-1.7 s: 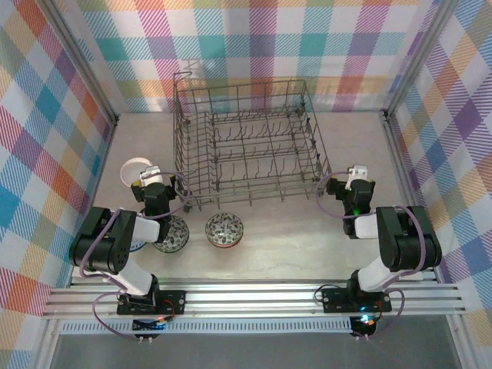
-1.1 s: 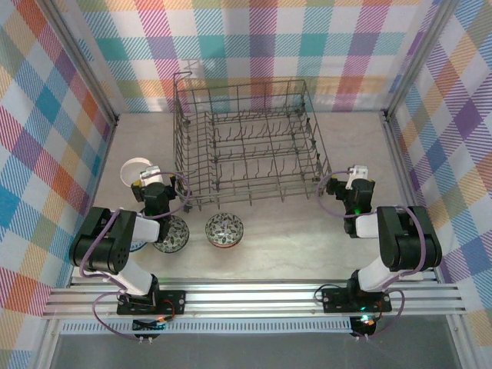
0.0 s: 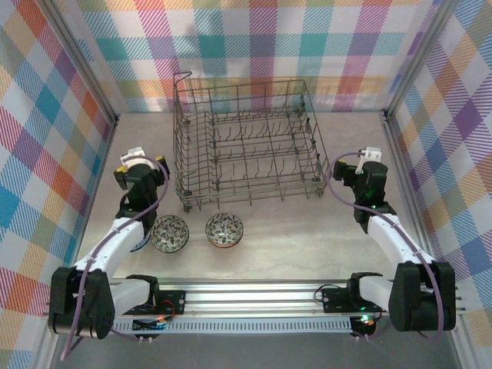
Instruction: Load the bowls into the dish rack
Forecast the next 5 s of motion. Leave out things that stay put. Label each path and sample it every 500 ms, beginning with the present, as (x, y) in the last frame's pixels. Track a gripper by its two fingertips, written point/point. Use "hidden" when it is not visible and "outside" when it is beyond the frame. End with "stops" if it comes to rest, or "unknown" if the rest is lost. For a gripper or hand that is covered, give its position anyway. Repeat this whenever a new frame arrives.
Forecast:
gray wire dish rack: (248, 147) (248, 147) (249, 147) (254, 146) (261, 145) (276, 144) (289, 147) (294, 148) stops
robot's left gripper: (126, 167)/(155, 159) (126, 143)/(157, 133) (160, 158)/(187, 152) (173, 162)/(199, 157) (183, 163)/(210, 161) (194, 160)/(221, 159) (210, 158)/(236, 159) (207, 141)/(234, 142) (214, 139)/(233, 138) (227, 155)/(239, 153) (230, 163)/(240, 160)
robot's right gripper: (342, 162)/(371, 165) (332, 152)/(360, 154) (325, 153)/(351, 156) (328, 152)/(356, 154) (343, 148)/(371, 152) (359, 148)/(386, 156) (372, 149)/(399, 159) (380, 155)/(407, 167) (364, 181)/(390, 195) (354, 177)/(378, 191) (359, 162)/(383, 176)

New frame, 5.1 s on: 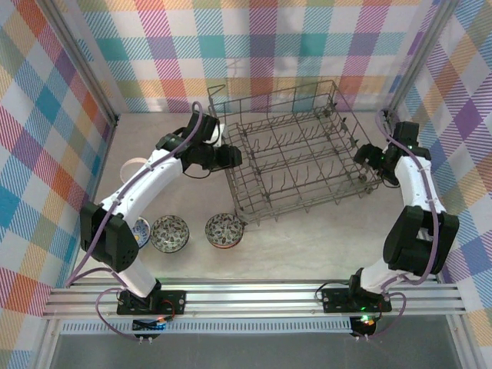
robot's left gripper: (230, 164)/(241, 162) (228, 172)/(248, 169) (211, 144)/(233, 141) (223, 145)/(238, 142) (233, 159)/(243, 157) (233, 165)/(243, 162) (238, 169)/(247, 166) (244, 175)/(259, 172) (228, 164)/(250, 163) (193, 192)/(209, 191) (195, 224)/(209, 223)
robot's right gripper: (361, 160)/(384, 174) (363, 152)/(387, 166) (364, 172)/(390, 187) (347, 180)/(369, 196) (346, 170)/(367, 187) (353, 160)/(374, 177) (357, 159)/(377, 176) (362, 155)/(383, 171) (368, 151)/(392, 166) (358, 155)/(385, 166) (348, 158)/(375, 167)

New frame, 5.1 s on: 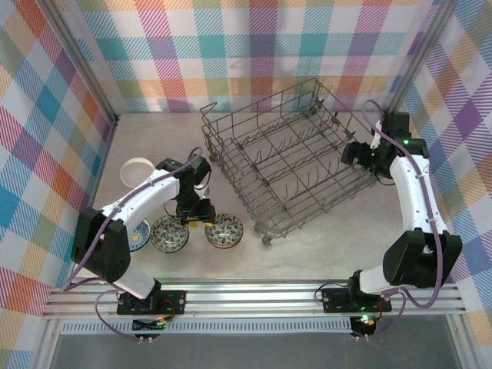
black leaf-patterned bowl: (224, 229) (224, 229) (225, 229) (226, 226) (226, 225) (224, 226) (223, 227) (224, 228) (226, 227) (225, 219) (211, 195)
robot's left gripper: (197, 226)/(210, 225) (202, 230)/(210, 230) (205, 231)/(210, 231) (208, 230)/(210, 230) (209, 226)/(211, 226) (206, 227)/(209, 227) (205, 226)/(211, 227) (207, 227)/(209, 227) (209, 225)/(209, 225) (207, 218)/(208, 218) (191, 197)/(192, 197)
robot's right gripper: (348, 159)/(376, 168) (348, 167)/(376, 176) (348, 167)/(376, 176) (348, 167)/(376, 176) (348, 165)/(375, 174) (346, 167)/(374, 176) (346, 168)/(373, 176) (346, 168)/(373, 176) (345, 168)/(372, 176) (342, 166)/(369, 175) (326, 149)/(350, 154)

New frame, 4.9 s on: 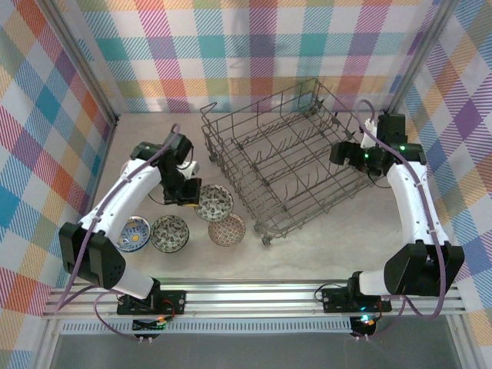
black leaf-patterned bowl: (213, 203) (204, 163) (211, 141) (226, 136) (232, 133) (239, 130) (250, 135) (268, 135) (318, 121) (341, 129) (347, 135)
robot's left gripper: (195, 204)/(195, 204) (185, 166)/(185, 166) (192, 145)/(192, 145) (208, 140)/(208, 140) (216, 136)/(216, 136) (222, 134)/(222, 134) (228, 137)/(235, 136) (230, 124)/(247, 122) (216, 120)/(231, 116) (215, 132)/(229, 128) (215, 128)/(229, 124)
robot's right gripper: (333, 157)/(358, 163) (289, 134)/(312, 133) (246, 142)/(264, 134) (242, 133)/(256, 128) (246, 128)/(254, 126) (255, 126)/(258, 125) (264, 130)/(265, 130) (283, 131)/(284, 130) (340, 117)/(341, 117) (360, 122)/(361, 122) (364, 122)/(364, 122)

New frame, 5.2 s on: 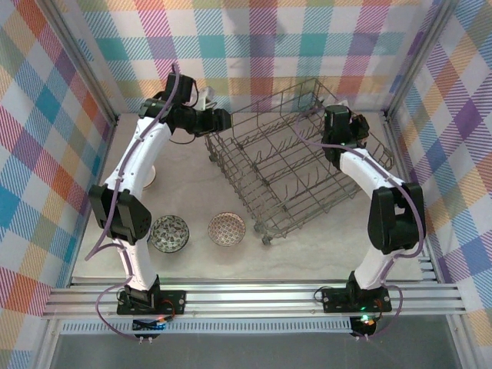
black leaf-patterned bowl: (348, 137) (350, 143) (349, 145) (348, 146) (344, 149) (344, 149) (344, 149) hidden hidden hidden hidden
robot's left gripper: (216, 129)/(230, 125) (216, 129)/(230, 125) (216, 129)/(230, 125) (216, 129)/(230, 125) (217, 129)/(230, 126) (217, 129)/(230, 126) (216, 129)/(230, 126) (212, 131)/(226, 126) (198, 136)/(214, 129) (183, 186)/(199, 180) (201, 215)/(216, 211)
robot's right gripper: (364, 123)/(365, 123) (363, 129)/(363, 129) (359, 130)/(359, 130) (356, 133)/(357, 132) (349, 144)/(354, 140) (346, 147)/(353, 142) (341, 147)/(362, 135) (326, 142)/(355, 132) (309, 157)/(338, 152) (305, 161)/(333, 156) (303, 156)/(331, 152)

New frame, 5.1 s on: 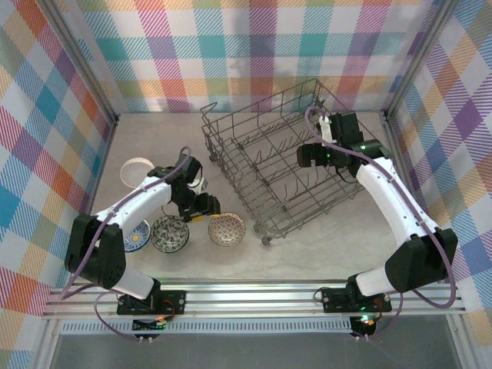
brown lattice-patterned bowl: (227, 229) (227, 229) (225, 227) (220, 216) (202, 159) (237, 129) (256, 131) (263, 133) (267, 135) (283, 136) (318, 129)
robot's left gripper: (202, 218)/(217, 214) (208, 228)/(219, 226) (213, 229)/(216, 229) (204, 226)/(206, 226) (180, 157)/(181, 156) (220, 129)/(222, 129) (240, 130)/(241, 130) (244, 131)/(246, 131) (248, 133)/(249, 134) (246, 125)/(265, 126) (218, 119)/(237, 117)
robot's right gripper: (303, 156)/(331, 152) (303, 161)/(331, 157) (302, 160)/(330, 157) (301, 159)/(328, 156) (290, 138)/(313, 135) (280, 129)/(292, 125) (277, 129)/(286, 126) (279, 130)/(284, 129) (283, 133)/(285, 133) (295, 136)/(295, 136) (336, 128)/(336, 128)

